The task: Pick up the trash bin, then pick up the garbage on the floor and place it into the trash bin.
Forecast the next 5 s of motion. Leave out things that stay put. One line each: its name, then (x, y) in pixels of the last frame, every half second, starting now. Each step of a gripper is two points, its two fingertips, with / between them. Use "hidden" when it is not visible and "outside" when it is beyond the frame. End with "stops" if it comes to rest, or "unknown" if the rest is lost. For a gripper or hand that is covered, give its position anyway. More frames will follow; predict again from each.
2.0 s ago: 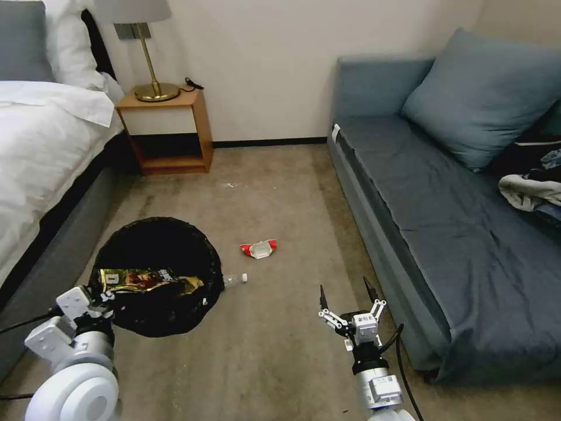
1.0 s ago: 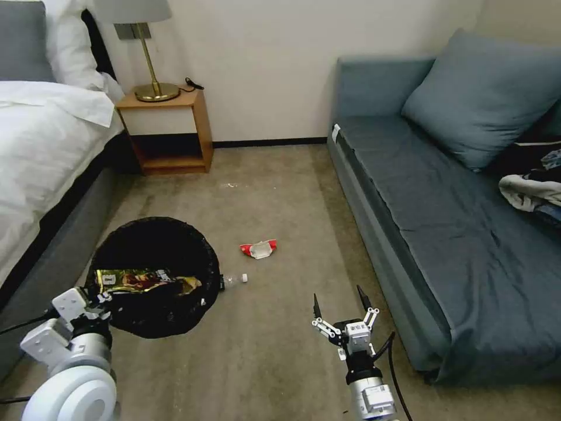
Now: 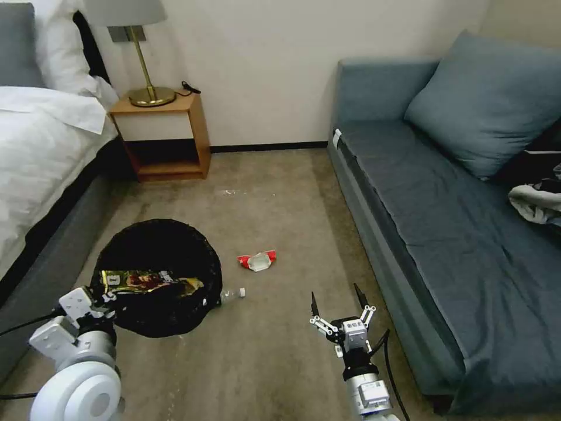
black-lined trash bin: (156, 278) (157, 278) (159, 279) (159, 280) (159, 280) (158, 279) (154, 280) (150, 280) (146, 281) stops
clear plastic bottle with green label: (217, 298) (216, 313) (215, 332) (211, 353) (208, 376) (203, 398) stops
crushed red and white paper cup: (258, 261) (258, 273) (257, 288) (256, 302) (256, 320) (255, 336) stops
gold and brown snack wrapper: (150, 282) (152, 282) (153, 283) (154, 283) (154, 283) (153, 284) (148, 285) (144, 286) (139, 287) stops
robot's left gripper: (109, 287)/(110, 287) (110, 287)/(111, 286) (112, 288)/(113, 287) (112, 289)/(113, 288) (112, 289)/(113, 288) (112, 288)/(113, 287) (109, 289)/(111, 288) (99, 291)/(100, 290) (96, 293)/(97, 292) stops
robot's right gripper: (355, 286)/(313, 295) (353, 287)/(311, 295) (351, 288)/(310, 297) (346, 287)/(306, 297) (339, 286)/(299, 298) (321, 277)/(285, 296) (267, 267)/(254, 300) (238, 309)/(249, 344) (192, 355)/(206, 394) (175, 377)/(188, 417) (188, 372)/(201, 409)

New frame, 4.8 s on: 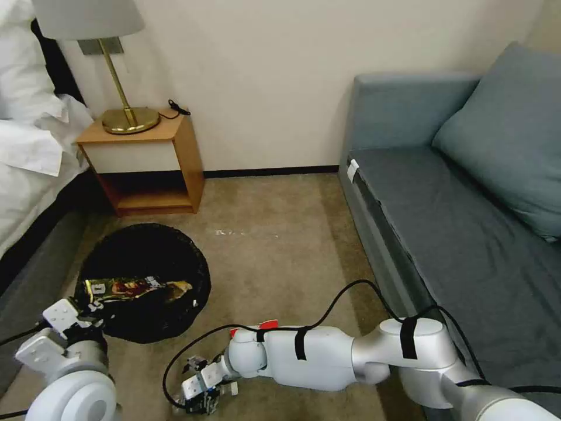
clear plastic bottle with green label: (203, 398) (203, 399) (234, 357) (265, 315) (295, 274) (232, 257) (169, 241) (131, 238) (131, 256) (136, 273) (148, 291)
crushed red and white paper cup: (255, 336) (255, 336) (262, 323) (269, 310) (275, 297) stops
robot's left gripper: (93, 297)/(95, 296) (94, 296)/(95, 296) (94, 297)/(95, 296) (96, 295)/(97, 294) (96, 293)/(97, 292) (102, 292)/(104, 292) (105, 293)/(106, 292) (104, 293)/(106, 292) (99, 293)/(100, 292) stops
robot's right gripper: (183, 374)/(197, 412) (195, 373)/(208, 410) (199, 377)/(208, 404) (217, 354)/(219, 362) (292, 268)/(292, 275) (276, 204)/(271, 209) (173, 189)/(165, 195) (129, 243)/(122, 252) (135, 269)/(127, 282) (147, 256)/(127, 292) (187, 221)/(154, 255)

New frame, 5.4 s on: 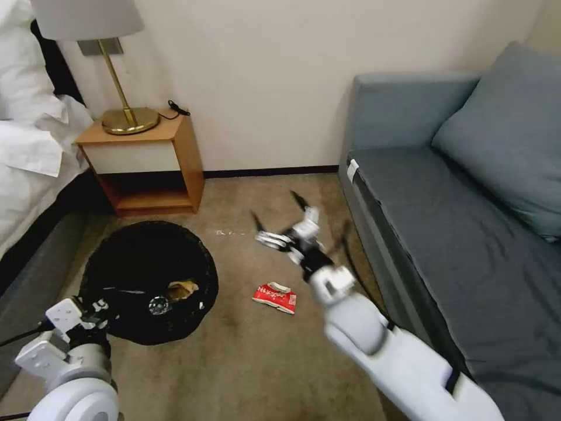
crushed red and white paper cup: (275, 297) (275, 297) (275, 297) (275, 297) (275, 298) (275, 303) (275, 313) (274, 324) (274, 337) (276, 351) (276, 353)
robot's right gripper: (290, 192)/(251, 212) (347, 249)/(306, 259) (342, 269)/(301, 278) (337, 275)/(296, 286) (334, 281)/(293, 292) (328, 285)/(286, 297) (326, 285)/(285, 298) (323, 286)/(283, 300) (318, 287)/(278, 302) (312, 283)/(274, 301) (294, 296)/(273, 326)

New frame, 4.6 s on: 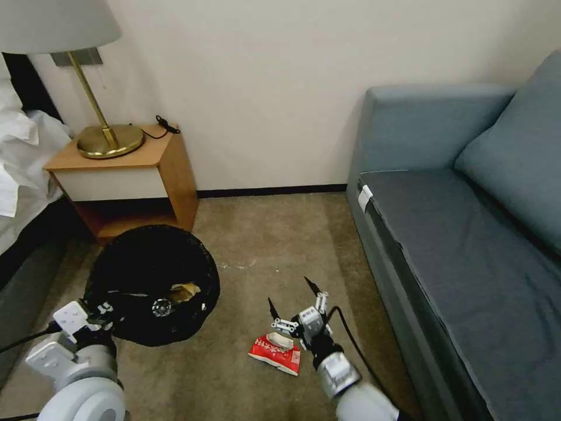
black-lined trash bin: (153, 286) (158, 287) (160, 287) (162, 287) (165, 288) (166, 286) (167, 286) (163, 286) stops
clear plastic bottle with green label: (162, 307) (167, 309) (169, 309) (172, 309) stops
crushed red and white paper cup: (276, 353) (276, 353) (276, 353) (276, 353) (276, 353) (275, 357) (276, 326) (290, 256) (212, 208) (153, 265) (157, 278)
gold and brown snack wrapper: (155, 295) (160, 296) (163, 296) stops
robot's left gripper: (103, 298)/(104, 297) (109, 298)/(111, 297) (112, 299)/(113, 298) (118, 297)/(120, 297) (119, 299)/(120, 298) (119, 298)/(120, 297) (121, 297)/(122, 296) (116, 296)/(117, 295) stops
robot's right gripper: (304, 279)/(269, 300) (293, 305)/(276, 337) (275, 331)/(260, 366) (277, 337)/(264, 372) (282, 340)/(270, 371) (281, 347)/(275, 362) (277, 327)/(277, 327) (302, 256)/(302, 257) (231, 211)/(231, 211) (175, 262)/(175, 262) (177, 274)/(176, 275)

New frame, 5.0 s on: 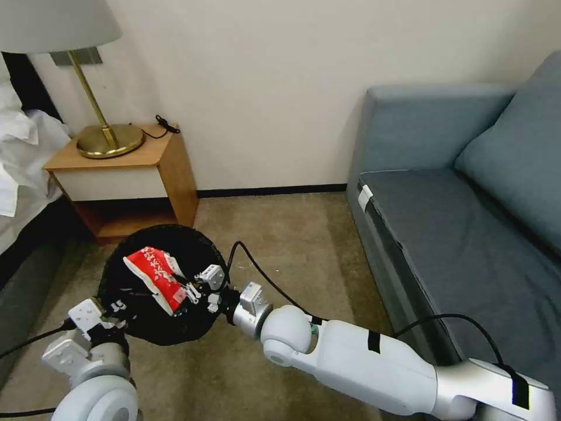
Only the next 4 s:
black-lined trash bin: (162, 284) (166, 287) (159, 299) (154, 310) (153, 320) (152, 327) stops
clear plastic bottle with green label: (174, 306) (177, 308) (166, 321) (157, 333) (155, 339) hidden hidden hidden hidden
crushed red and white paper cup: (157, 278) (180, 285) (180, 298) (178, 310) (176, 320) stops
gold and brown snack wrapper: (166, 295) (170, 297) (164, 313) (160, 325) (160, 332) stops
robot's left gripper: (116, 295)/(117, 294) (119, 297)/(120, 296) (111, 314)/(112, 312) (109, 331)/(110, 330) (109, 344)/(110, 343) (106, 357)/(116, 344) (65, 357)/(102, 326) (101, 283)/(152, 274) (128, 290)/(175, 285)
robot's right gripper: (177, 274)/(176, 275) (191, 252)/(171, 270) (248, 214)/(212, 228) (266, 235)/(231, 242) (270, 243)/(236, 251) (271, 248)/(236, 259) (275, 247)/(240, 259) (326, 228)/(286, 239) (367, 248)/(324, 252)

